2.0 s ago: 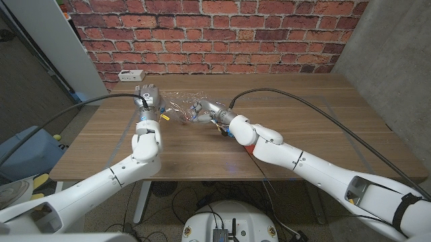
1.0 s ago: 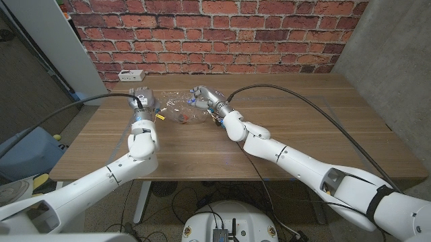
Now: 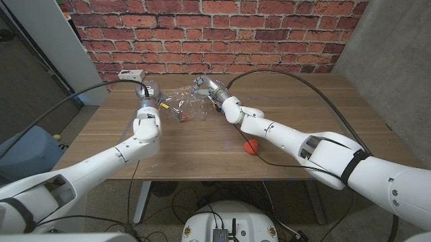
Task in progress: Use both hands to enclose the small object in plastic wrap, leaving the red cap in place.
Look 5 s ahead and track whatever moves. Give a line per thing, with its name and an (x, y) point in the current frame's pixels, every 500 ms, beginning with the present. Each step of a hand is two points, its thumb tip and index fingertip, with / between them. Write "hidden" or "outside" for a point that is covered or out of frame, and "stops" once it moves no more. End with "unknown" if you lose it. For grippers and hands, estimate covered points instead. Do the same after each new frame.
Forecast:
left robot hand: (162, 95)/(157, 87) (165, 93)/(161, 87) (167, 93)/(163, 88) (167, 93)/(160, 84) (161, 88)/(151, 76) (154, 83)/(140, 67) (150, 83)/(141, 69) (158, 88)/(149, 81) (164, 95)/(155, 93) (164, 103)/(156, 99) (166, 105)/(157, 101)
right robot hand: (193, 91)/(195, 83) (198, 91)/(200, 85) (206, 94)/(208, 89) (208, 98)/(208, 93) (207, 102)/(208, 95) (206, 104)/(207, 97) (206, 105)/(207, 98) (204, 104)/(206, 98) (203, 104)/(205, 97) (202, 102)/(204, 95) (201, 97)/(203, 90)

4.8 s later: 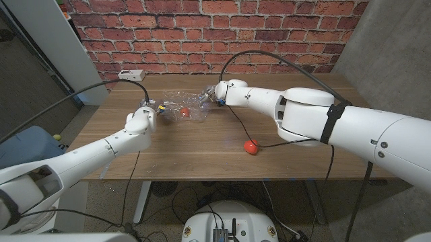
left robot hand: (164, 106)/(156, 101) (168, 105)/(158, 101) (172, 104)/(161, 100) (171, 103)/(163, 97) (169, 102)/(166, 94) (169, 107)/(167, 96) (169, 109)/(166, 101) (170, 111)/(167, 103) (173, 114)/(169, 104) stops
right robot hand: (201, 101)/(203, 93) (201, 91)/(202, 84) (201, 81)/(201, 75) (204, 90)/(203, 84) (207, 100)/(204, 92) (203, 108)/(199, 98) (197, 117)/(193, 104) (194, 121)/(191, 107) (194, 122)/(191, 109) (193, 123)/(191, 110) (195, 125)/(193, 115)

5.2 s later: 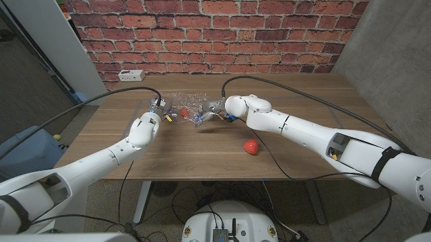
clear plastic wrap: (186, 108) (186, 108) (186, 108) (186, 108) (186, 108) (187, 108) (187, 108) (188, 107) (191, 107) (194, 107) (198, 107)
small red strawberry-like object: (184, 112) (184, 112) (185, 112) (185, 112) (185, 112) (184, 112) (184, 112) (184, 111) (190, 110) (192, 110) (194, 111)
left robot hand: (174, 113)/(171, 103) (174, 117)/(171, 105) (174, 118)/(171, 106) (174, 117)/(171, 105) (174, 115)/(172, 105) (174, 113)/(171, 103) (174, 111)/(171, 101) (174, 108)/(171, 97) (181, 104)/(177, 89) (189, 102)/(188, 87) (197, 103)/(199, 89)

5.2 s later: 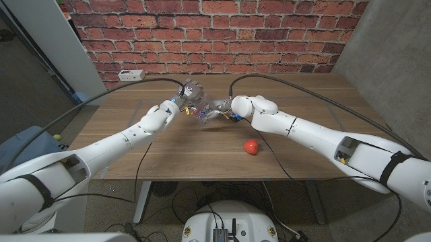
clear plastic wrap: (199, 108) (204, 108) (207, 108) (209, 108) stops
small red strawberry-like object: (194, 111) (197, 111) hidden hidden (205, 111) stops
left robot hand: (201, 104)/(203, 90) (207, 105)/(209, 93) (210, 106)/(211, 95) (213, 106)/(213, 95) (213, 105)/(215, 93) (215, 102)/(216, 86) (216, 96)/(217, 79) (219, 89)/(217, 73) (218, 83)/(213, 67) (216, 80)/(207, 60) (212, 82)/(203, 61)
right robot hand: (203, 120)/(203, 111) (203, 114)/(204, 104) (207, 108)/(208, 97) (209, 103)/(209, 94) (219, 98)/(220, 85) (223, 94)/(226, 79) (226, 90)/(231, 75) (227, 87)/(233, 71) (229, 85)/(235, 69) stops

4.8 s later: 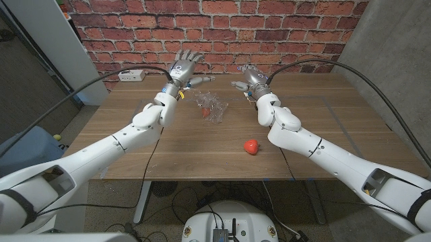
left robot hand: (214, 78)/(203, 55) (210, 87)/(203, 71) (206, 96)/(203, 86) (208, 101)/(205, 93) (215, 104)/(209, 95) (218, 113)/(216, 102) (217, 117)/(218, 105) (217, 113)/(217, 101) (216, 107)/(217, 96) (216, 101)/(217, 90) (213, 95)/(214, 84)

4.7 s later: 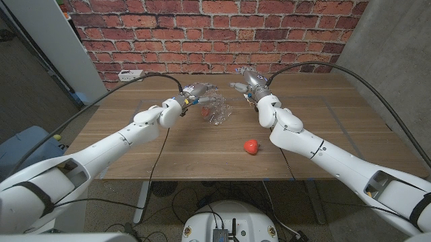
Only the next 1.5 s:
left robot hand: (216, 99)/(218, 88) (211, 92)/(211, 81) (207, 85)/(205, 74) (202, 79)/(198, 67)

